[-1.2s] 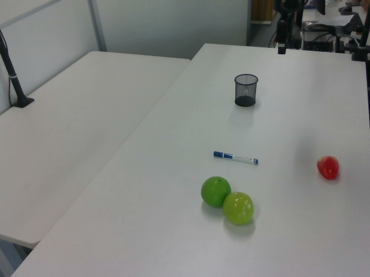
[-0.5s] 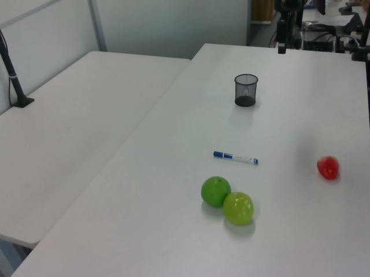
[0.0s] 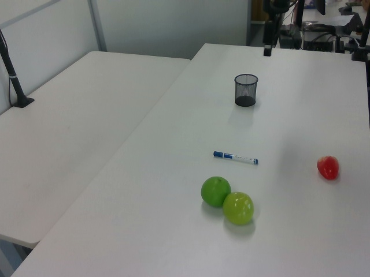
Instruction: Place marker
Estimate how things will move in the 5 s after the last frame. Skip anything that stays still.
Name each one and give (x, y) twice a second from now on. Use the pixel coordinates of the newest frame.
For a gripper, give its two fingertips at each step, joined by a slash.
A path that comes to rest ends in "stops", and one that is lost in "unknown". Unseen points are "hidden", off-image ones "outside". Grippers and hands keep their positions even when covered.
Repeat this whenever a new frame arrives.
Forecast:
blue and white marker: (235, 158) (235, 158) (235, 158) (235, 158) (235, 158) (235, 158) (235, 158) (234, 156) (235, 138) (243, 102) (250, 72)
gripper: (271, 46)/(266, 56) (244, 73)/(238, 85) (231, 106)/(223, 121) (227, 127)/(219, 143) (229, 142)/(222, 157) (224, 150)/(220, 159) (224, 154)/(222, 159) (223, 155)/(222, 158) (220, 137)/(219, 140) (233, 96)/(231, 99) (244, 66)/(242, 68)

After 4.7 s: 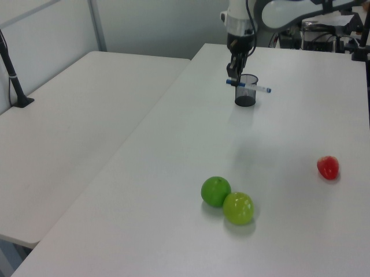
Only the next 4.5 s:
blue and white marker: (248, 86) (251, 62) (247, 47) (238, 56) (235, 68) (236, 75) (243, 86) stops
gripper: (236, 84)/(234, 86) (248, 56)/(247, 58) (238, 39)/(236, 41) (230, 48)/(228, 50) (227, 63)/(225, 65) (229, 69)/(227, 70) (231, 67)/(225, 72) (234, 63)/(224, 73) (231, 60)/(221, 71) (233, 59)/(224, 71)

